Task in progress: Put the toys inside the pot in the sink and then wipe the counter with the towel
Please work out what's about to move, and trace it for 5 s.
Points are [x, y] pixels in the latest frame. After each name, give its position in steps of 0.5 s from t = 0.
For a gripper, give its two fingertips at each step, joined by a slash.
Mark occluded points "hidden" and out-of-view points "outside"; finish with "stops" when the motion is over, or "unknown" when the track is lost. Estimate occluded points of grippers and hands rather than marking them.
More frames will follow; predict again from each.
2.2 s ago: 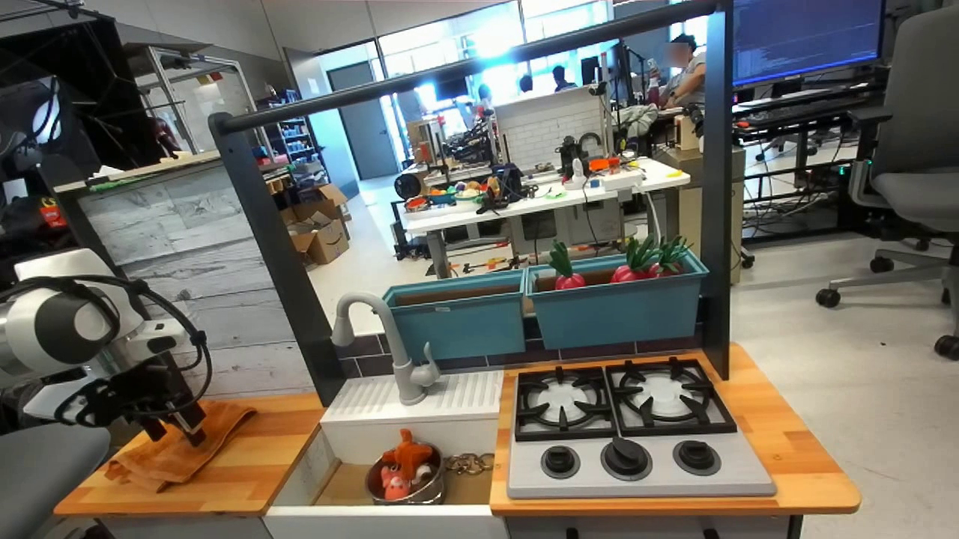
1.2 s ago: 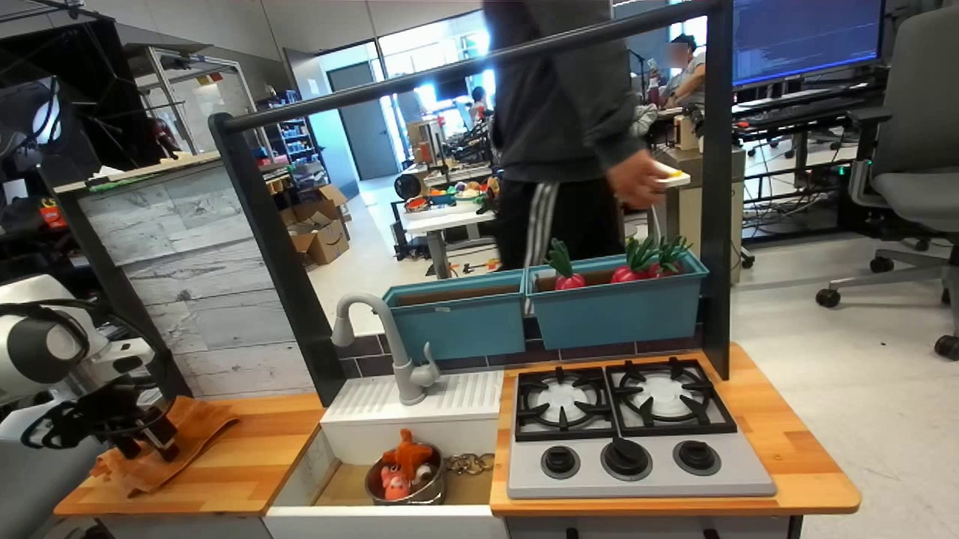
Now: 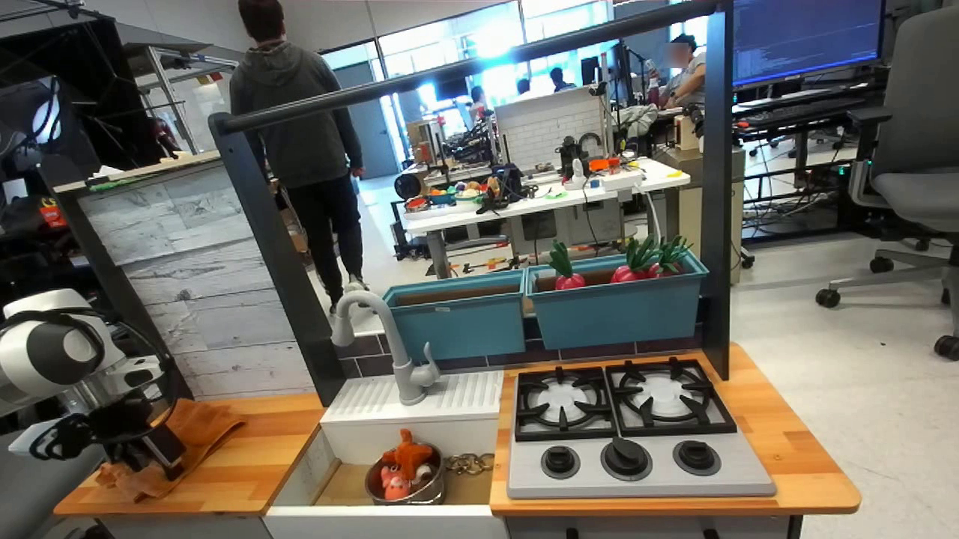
orange towel: [166, 449] [245, 435] [243, 446] [198, 460] [187, 461] [159, 458] [136, 456] [168, 449] [214, 441] [202, 447] [196, 453]
gripper: [181, 479]/[152, 478] [239, 475]/[221, 467] [247, 480]/[230, 476] [174, 502]/[154, 506] [214, 491]/[197, 494] [237, 470]/[216, 468] [142, 497]/[115, 491] [170, 495]/[151, 482] [216, 486]/[203, 471] [184, 494]/[167, 482] [187, 500]/[177, 487]

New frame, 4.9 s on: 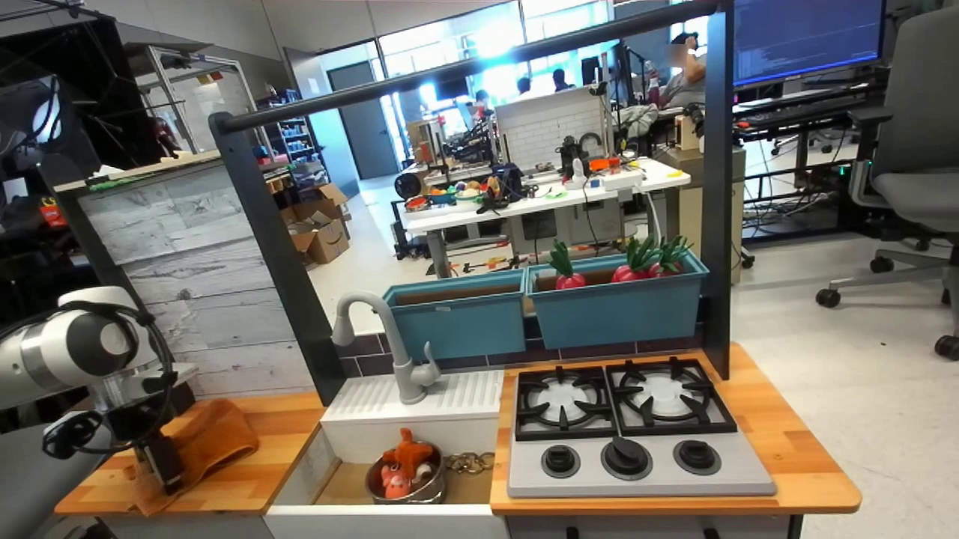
orange towel: [190, 454] [234, 450] [177, 464] [107, 482] [88, 494] [90, 494] [91, 494] [99, 490] [163, 470] [198, 466] [119, 493]
gripper: [180, 501]/[168, 488] [228, 491]/[219, 479] [203, 489]/[179, 488] [105, 534]/[67, 526] [85, 523]/[45, 508] [89, 506]/[43, 490] [104, 501]/[60, 487] [123, 499]/[85, 486] [195, 483]/[169, 461] [253, 468]/[235, 438] [127, 528]/[101, 503]

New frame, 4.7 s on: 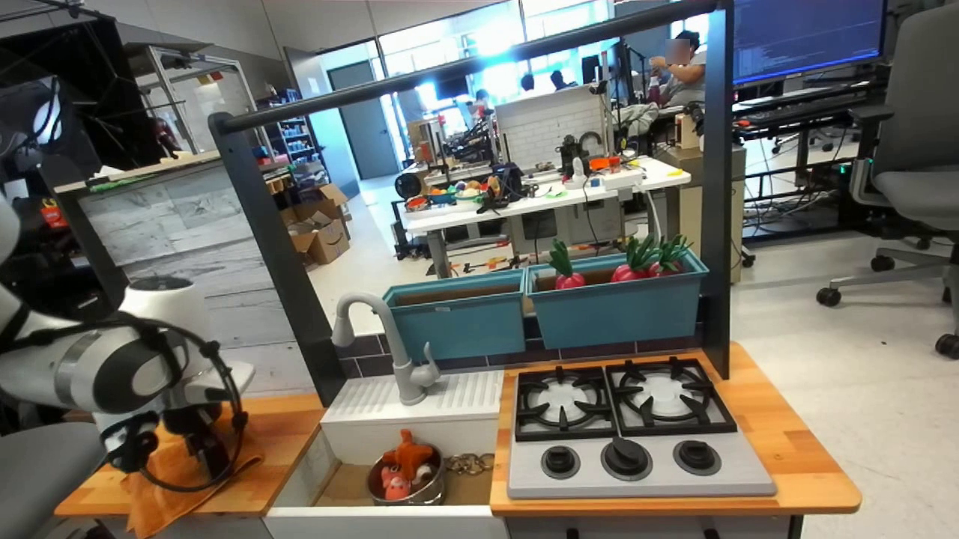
orange towel: [189, 472] [85, 504] [166, 478] [260, 448] [211, 452] [198, 448] [234, 440] [206, 453] [189, 463] [175, 454] [203, 444]
gripper: [217, 488]/[197, 458] [110, 535]/[82, 511] [208, 492]/[190, 464] [298, 469]/[283, 439] [203, 485]/[182, 463] [243, 455]/[223, 435] [269, 450]/[248, 434] [240, 458]/[206, 446] [233, 467]/[199, 456] [223, 458]/[183, 452] [200, 462]/[159, 457]

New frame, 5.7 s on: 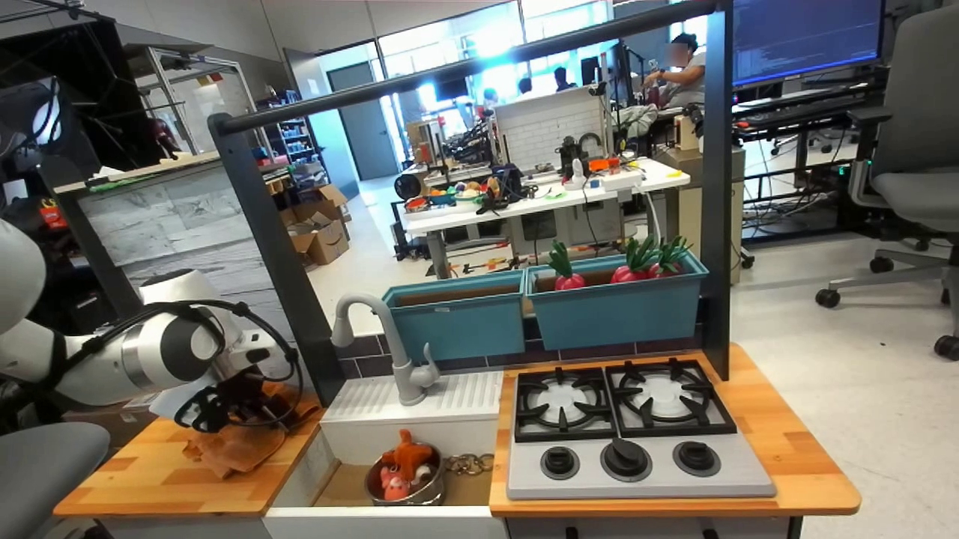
orange towel: [249, 428] [185, 452] [180, 457] [165, 462] [151, 468] [143, 471] [219, 447] [222, 447] [149, 462] [162, 461] [197, 453]
gripper: [289, 439]/[258, 430] [224, 460]/[187, 456] [225, 466]/[194, 459] [285, 449]/[259, 440] [234, 462]/[199, 460] [194, 476]/[156, 475] [269, 452]/[243, 447] [269, 450]/[240, 446] [193, 466]/[157, 462] [215, 467]/[184, 460] [246, 460]/[218, 450]

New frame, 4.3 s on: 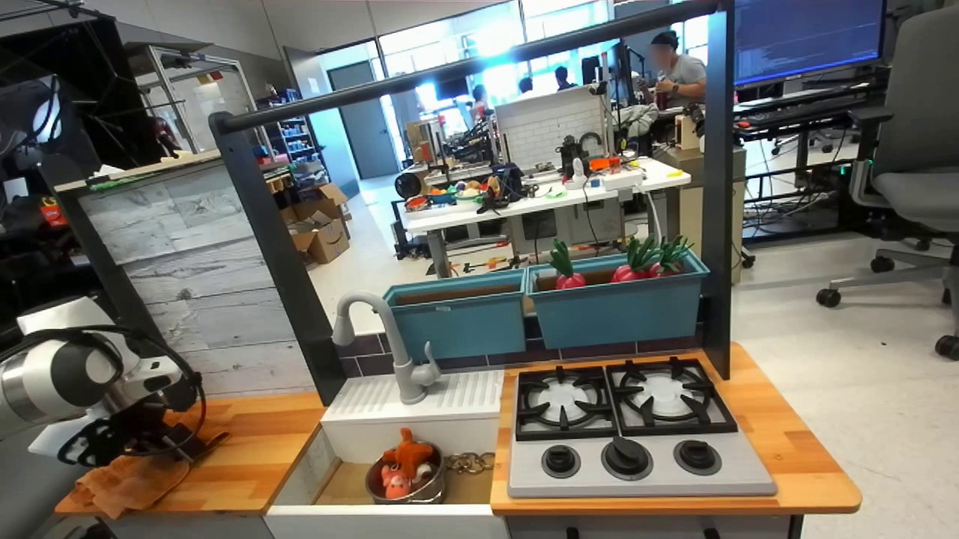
orange towel: [145, 466] [197, 452] [146, 470] [123, 482] [111, 488] [102, 493] [102, 493] [102, 493] [107, 493] [200, 456] [243, 445]
gripper: [195, 472]/[161, 467] [251, 458]/[224, 448] [201, 473]/[164, 471] [172, 482]/[135, 489] [164, 485]/[127, 492] [106, 469]/[62, 475] [100, 481]/[54, 485] [113, 485]/[65, 486] [117, 494]/[71, 494] [213, 454]/[182, 444] [258, 445]/[237, 427]

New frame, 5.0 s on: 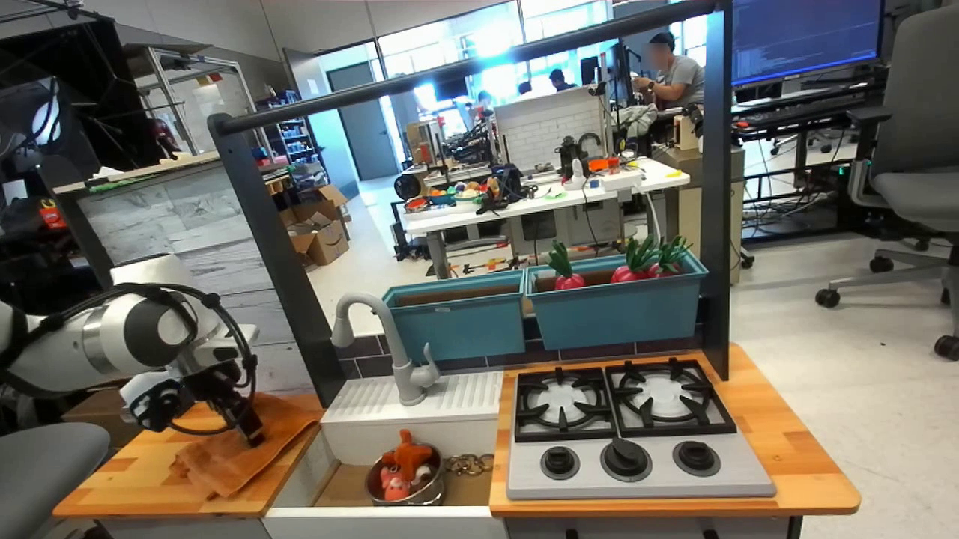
orange towel: [243, 445] [118, 488] [185, 459] [217, 450] [232, 447] [247, 444] [248, 444] [227, 450] [206, 456] [195, 460] [195, 460]
gripper: [258, 445]/[237, 427] [122, 500]/[94, 485] [200, 459]/[176, 444] [256, 444]/[236, 426] [160, 481]/[133, 468] [240, 453]/[219, 439] [243, 450]/[222, 436] [157, 471]/[132, 460] [208, 460]/[187, 446] [168, 433]/[140, 426] [109, 406]/[74, 401]

